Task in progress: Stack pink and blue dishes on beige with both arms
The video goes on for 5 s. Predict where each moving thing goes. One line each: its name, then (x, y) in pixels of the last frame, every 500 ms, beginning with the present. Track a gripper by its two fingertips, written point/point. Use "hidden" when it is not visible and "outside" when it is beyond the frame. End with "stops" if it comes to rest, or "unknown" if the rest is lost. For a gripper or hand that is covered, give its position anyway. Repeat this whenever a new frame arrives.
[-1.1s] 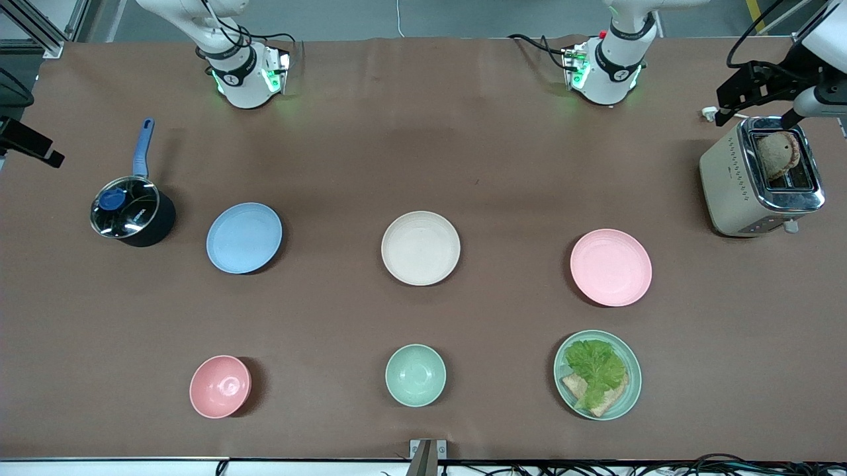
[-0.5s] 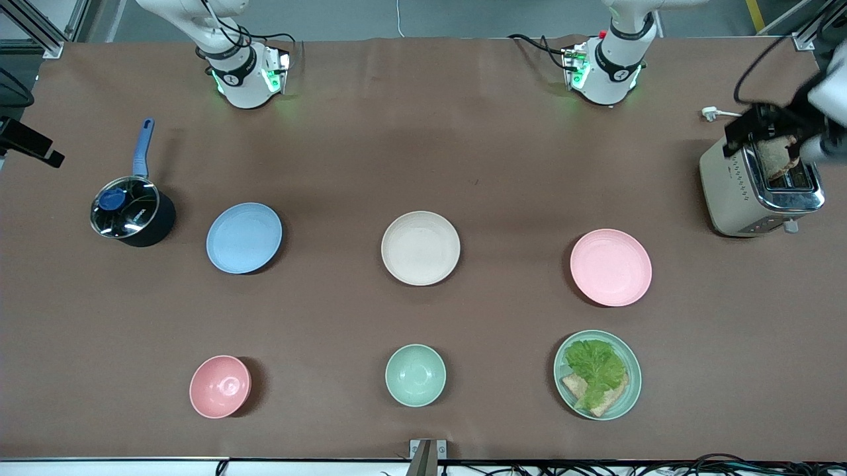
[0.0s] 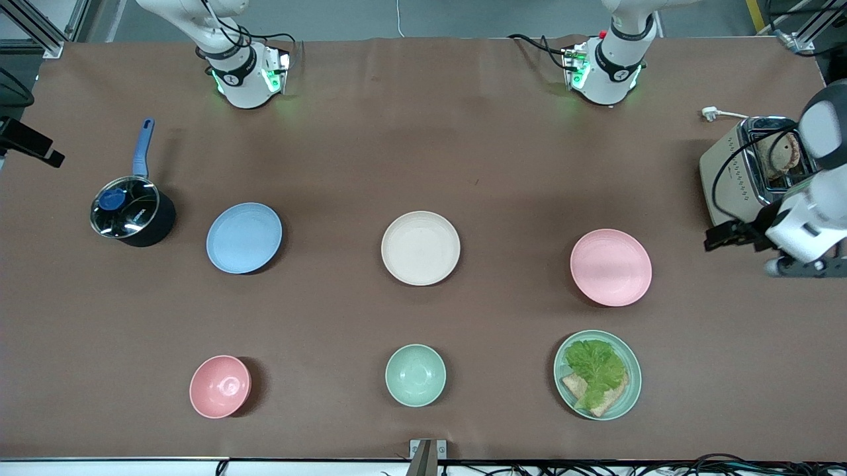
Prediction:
pink plate: (610, 267) (610, 267) (610, 267) (580, 263) (548, 258) (517, 254) (488, 252) (458, 251) (439, 249) (431, 246) (425, 246)
blue plate: (245, 238) (245, 238) (245, 238) (245, 238) (245, 238) (245, 238) (245, 240) (245, 241) (275, 243) (343, 247) (372, 241)
robot's left gripper: (708, 248)/(753, 248) (666, 260)/(703, 261) (645, 266)/(667, 267) (641, 266)/(648, 266) (638, 268)/(639, 268) (548, 243)/(550, 243) (490, 233)/(492, 232) (481, 240)/(482, 240) (474, 244)/(475, 244) (467, 242)/(468, 242) (453, 236)/(461, 235)
robot's right gripper: (9, 151)/(60, 162) (37, 181)/(87, 185) (130, 244)/(167, 239) (183, 258)/(211, 248) (202, 258)/(222, 249) (213, 256)/(216, 255) (188, 250)/(189, 249) (163, 243)/(164, 243) (233, 253)/(235, 253) (302, 251)/(303, 251) (328, 243)/(330, 243)

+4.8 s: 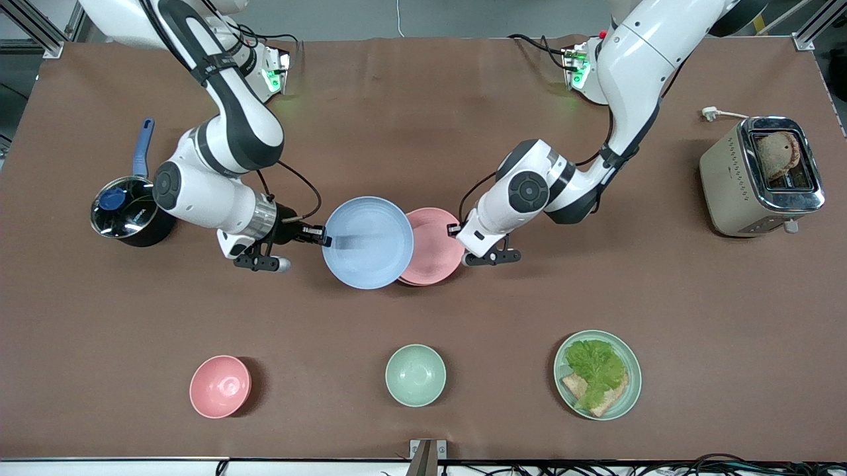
blue plate: (368, 242) (378, 241) (411, 239) (420, 239) stops
robot's left gripper: (460, 238)/(463, 237) (455, 247)/(478, 243) (558, 282)/(599, 274) (658, 242)/(710, 243) (711, 178)/(774, 180) (717, 155)/(775, 156) (718, 149)/(776, 149) (724, 143)/(782, 143) (722, 148)/(780, 148) stops
robot's right gripper: (327, 243)/(328, 243) (339, 241)/(340, 241) (374, 237)/(375, 237) (383, 237)/(384, 237) (380, 237)/(390, 237) (346, 236)/(376, 238) (246, 219)/(285, 220) (97, 194)/(139, 204) outside/(45, 157) (1, 158)/(54, 168) outside/(52, 167)

